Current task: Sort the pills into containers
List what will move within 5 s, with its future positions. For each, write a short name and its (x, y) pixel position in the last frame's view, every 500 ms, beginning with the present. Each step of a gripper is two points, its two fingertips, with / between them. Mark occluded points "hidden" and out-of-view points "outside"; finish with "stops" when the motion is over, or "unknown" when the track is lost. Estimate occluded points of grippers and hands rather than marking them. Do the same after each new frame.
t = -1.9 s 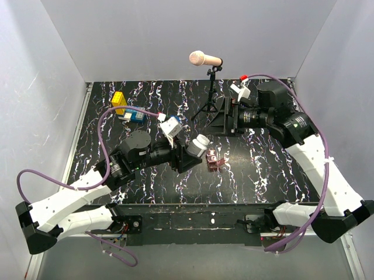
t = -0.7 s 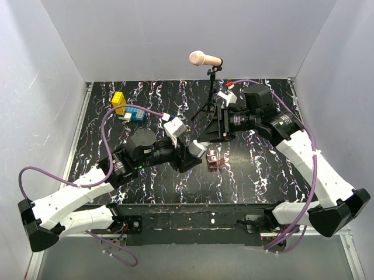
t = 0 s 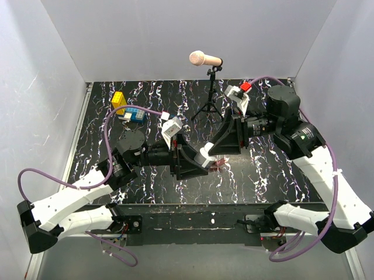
white pill bottle: (204, 157) (205, 157) (201, 151) (198, 148) (197, 148) (196, 149) (198, 150) (204, 154) (207, 157) (209, 159) (208, 160)
white bottle cap: (210, 149) (212, 150) (207, 144) (204, 142) (203, 143) (203, 143) (205, 142) (210, 146) (214, 148) (219, 145) (221, 134)
robot's left gripper: (207, 162)/(209, 171) (209, 163)/(209, 172) (202, 159)/(206, 167) (195, 151)/(202, 159) (193, 151)/(200, 159) (193, 152)/(200, 159) (196, 152)/(203, 160) (207, 160)/(208, 169) (211, 163)/(211, 173) (211, 165)/(210, 174) (210, 166)/(210, 176)
robot's right gripper: (208, 151)/(206, 145) (209, 153)/(206, 141) (206, 130)/(214, 124) (201, 133)/(213, 135) (197, 140)/(207, 145) (197, 140)/(201, 142) (200, 141)/(204, 141) (208, 148)/(208, 143) (213, 153)/(211, 145) (215, 150)/(213, 142) (216, 135)/(218, 128)

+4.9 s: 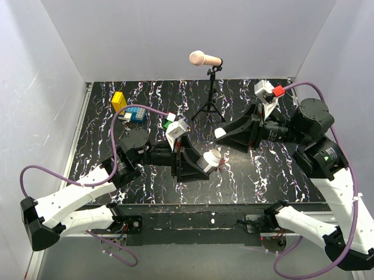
white pill bottle: (209, 160) (205, 158) (203, 157) (203, 157) (203, 157) (202, 156) (198, 155) (200, 158) (202, 161) stops
white bottle cap: (221, 134) hidden hidden (244, 162) stops
robot's left gripper: (210, 167)/(210, 176) (206, 163)/(208, 172) (202, 161)/(205, 171) (202, 162)/(205, 171) (202, 161)/(205, 171) (201, 160)/(205, 169) (195, 158)/(201, 166) (196, 160)/(202, 169) (197, 162)/(201, 172) (198, 159)/(200, 169) (200, 158)/(201, 168)
robot's right gripper: (216, 138)/(217, 129) (224, 128)/(230, 126) (241, 150)/(249, 153) (242, 158)/(249, 161) (238, 157)/(250, 163) (235, 155)/(251, 162) stops

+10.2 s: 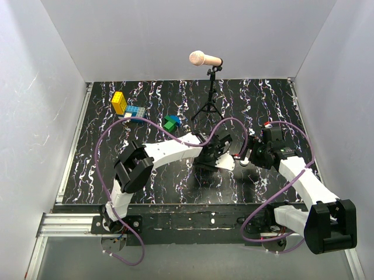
white pill bottle: hidden hidden hidden hidden (200, 150) (196, 148) (194, 146) (194, 147) (192, 150) (192, 153) (191, 161)
white bottle cap: (244, 162) (244, 162) (244, 162) (244, 162) (244, 162) (244, 162) (244, 162) (244, 161) (244, 159) (240, 146) (219, 144)
robot's left gripper: (201, 154)/(198, 163) (202, 153)/(199, 163) (201, 152)/(199, 162) (196, 153)/(197, 163) (196, 146)/(201, 157) (197, 144)/(202, 155) (197, 144)/(201, 155) (197, 145)/(201, 156) (195, 148)/(199, 159) (193, 152)/(198, 162) (191, 161)/(195, 172)
robot's right gripper: (238, 157)/(255, 164) (237, 157)/(254, 163) (237, 158)/(254, 163) (237, 158)/(254, 164) (237, 158)/(254, 164) (238, 154)/(255, 160) (239, 158)/(253, 162) (239, 161)/(250, 164) (241, 161)/(248, 163) (239, 145)/(247, 146) (217, 144)/(223, 143)

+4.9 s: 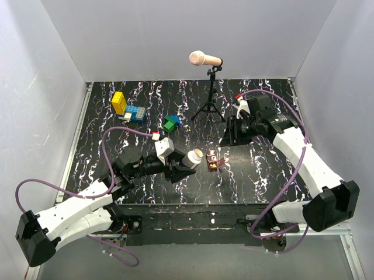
white pill bottle: (191, 160) (192, 164) (193, 167) (193, 169) (193, 171) (194, 174) (196, 176) (196, 174) (196, 166) (194, 156) (194, 148)
white bottle cap: (223, 142) (210, 147) (204, 158) (202, 163) (200, 165) (201, 168) (203, 171) (204, 168) (202, 160) (200, 150) (198, 140)
robot's left gripper: (192, 159)/(195, 170) (192, 165)/(195, 175) (195, 167)/(197, 177) (195, 169)/(197, 179) (195, 171)/(196, 181) (196, 175)/(196, 185) (198, 181)/(196, 190) (199, 180)/(198, 189) (199, 165)/(200, 175) (196, 160)/(199, 170) (197, 149)/(199, 159)
robot's right gripper: (221, 144)/(227, 144) (208, 150)/(212, 147) (202, 161)/(205, 158) (202, 166)/(204, 163) (200, 168)/(203, 164) (201, 171)/(203, 166) (204, 176)/(203, 170) (205, 176)/(205, 169) (200, 171)/(203, 162) (204, 161)/(213, 148) (207, 146)/(214, 130)

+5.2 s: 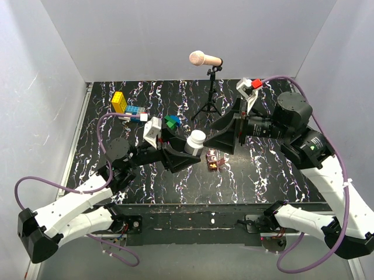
white pill bottle: (195, 145) (197, 148) (197, 150) (197, 149) (198, 148) (198, 141) (198, 127) (198, 120) (196, 126) (198, 139) (200, 151)
white bottle cap: (198, 136) (200, 140) (200, 141) (200, 140) (200, 139) (201, 132) (202, 119) (202, 112) (200, 118) (202, 132) (204, 143)
robot's left gripper: (199, 147)/(201, 157) (205, 152)/(203, 164) (205, 152)/(201, 165) (205, 152)/(202, 164) (206, 151)/(203, 163) (203, 144)/(204, 155) (200, 126)/(206, 135) (198, 122)/(206, 130) (193, 123)/(200, 132) (201, 146)/(201, 160) (207, 152)/(204, 165)
robot's right gripper: (203, 141)/(208, 126) (201, 147)/(194, 129) (206, 152)/(197, 135) (205, 149)/(196, 134) (201, 144)/(197, 135) (200, 138)/(199, 130) (199, 119)/(204, 115) (198, 116)/(207, 112) (203, 125)/(214, 116) (209, 149)/(204, 129) (210, 153)/(199, 133)

